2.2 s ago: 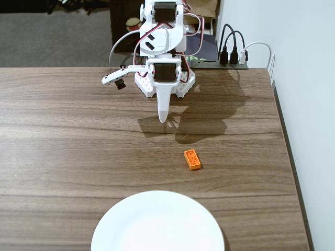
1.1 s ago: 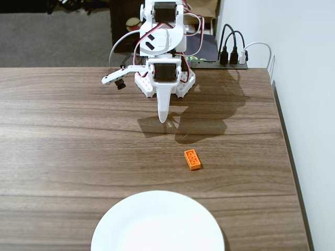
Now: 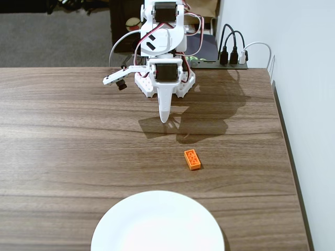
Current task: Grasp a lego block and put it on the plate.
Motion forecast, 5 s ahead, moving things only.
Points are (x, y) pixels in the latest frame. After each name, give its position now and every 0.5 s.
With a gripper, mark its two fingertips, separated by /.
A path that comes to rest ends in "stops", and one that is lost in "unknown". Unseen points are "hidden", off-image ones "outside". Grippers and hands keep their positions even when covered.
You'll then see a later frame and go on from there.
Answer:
orange lego block: (192, 159) (192, 159) (192, 159) (192, 159) (192, 159) (192, 159) (192, 160) (189, 161) (186, 163) (181, 164) (175, 165)
gripper: (164, 122)/(164, 122) (163, 127)/(163, 127) (156, 143)/(156, 143) (157, 148)/(158, 148) (179, 142)/(179, 142) (185, 143)/(197, 141) (182, 156)/(202, 152) (179, 162)/(198, 159) (179, 164)/(186, 163) (182, 163)/(188, 162) (171, 168)/(179, 168)

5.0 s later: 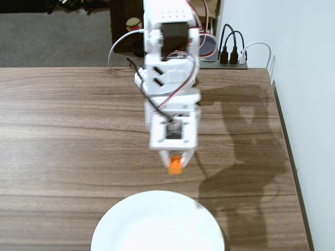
orange lego block: (175, 165) (167, 193) (160, 217) (160, 220) (161, 223) stops
gripper: (171, 168)/(179, 168) (148, 205)/(156, 206) (158, 219)/(165, 221) (158, 220)/(165, 222) (158, 213)/(177, 219) (162, 162)/(164, 163) (169, 131)/(170, 132) (168, 126)/(168, 126) (166, 119)/(166, 119) (163, 120)/(163, 120) (163, 121)/(163, 121)

